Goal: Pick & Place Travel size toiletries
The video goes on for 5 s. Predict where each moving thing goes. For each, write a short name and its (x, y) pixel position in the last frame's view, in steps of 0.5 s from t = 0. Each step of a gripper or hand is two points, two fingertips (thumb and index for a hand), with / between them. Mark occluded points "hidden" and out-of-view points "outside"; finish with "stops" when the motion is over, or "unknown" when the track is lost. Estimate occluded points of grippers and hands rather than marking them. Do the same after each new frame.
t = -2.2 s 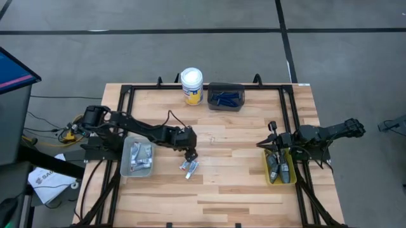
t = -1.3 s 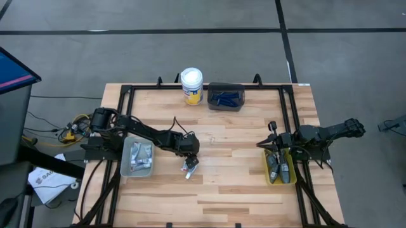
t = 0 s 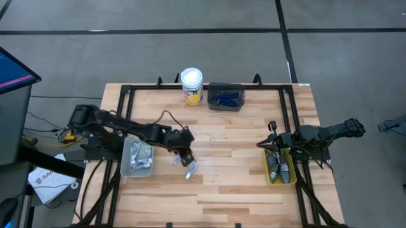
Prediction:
small toothpaste tube with red marking: (180, 159) (159, 165) (159, 165) hidden hidden hidden hidden hidden (164, 160) (164, 161) (161, 163)
robot's left gripper: (191, 151)/(192, 152) (168, 137)/(168, 137) (170, 149)/(171, 154) (168, 167)/(162, 178) (166, 169)/(161, 179) (165, 171)/(163, 174) (165, 171)/(165, 172) (180, 148)/(180, 150) (171, 135)/(178, 143) (169, 142)/(175, 150) (160, 151)/(166, 157)

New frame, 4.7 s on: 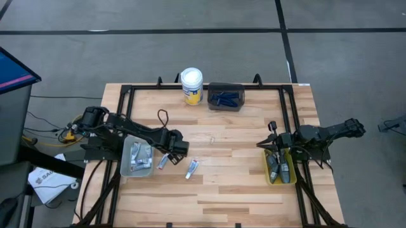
small toothpaste tube with red marking: (164, 161) (159, 165) (158, 164) hidden hidden hidden hidden (157, 152) hidden hidden hidden
robot's left gripper: (167, 145)/(173, 152) (159, 152)/(166, 158) (170, 163)/(172, 171) (169, 167)/(164, 179) (165, 164)/(158, 176) (163, 165)/(156, 175) (161, 167)/(159, 171) (175, 165)/(174, 167) (155, 146)/(155, 148) (145, 141)/(147, 146) (166, 147)/(170, 158)

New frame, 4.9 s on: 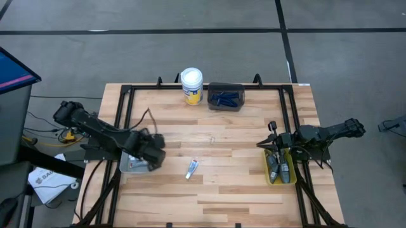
small white and blue toothpaste tube: (192, 169) (192, 169) (192, 169) (192, 169) (193, 170) (186, 162) (166, 150) (147, 148) (142, 153) (132, 163) (132, 163)
robot's left gripper: (153, 145)/(157, 155) (188, 156)/(192, 167) (190, 160)/(196, 170) (189, 167)/(195, 176) (189, 170)/(193, 175) (189, 170)/(190, 172) (163, 145)/(165, 148) (138, 152)/(139, 154) (134, 155)/(137, 158) (148, 155)/(150, 162) (146, 155)/(139, 165)

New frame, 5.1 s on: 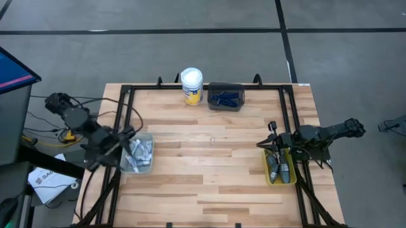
robot's left gripper: (136, 159)/(126, 168) (123, 154)/(113, 163) (132, 157)/(123, 166) (144, 167)/(137, 175) (148, 167)/(141, 175) stops

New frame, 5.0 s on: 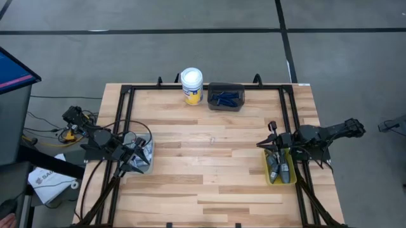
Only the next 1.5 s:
human hand: (2, 220)/(13, 214) (1, 210)/(16, 212) stops

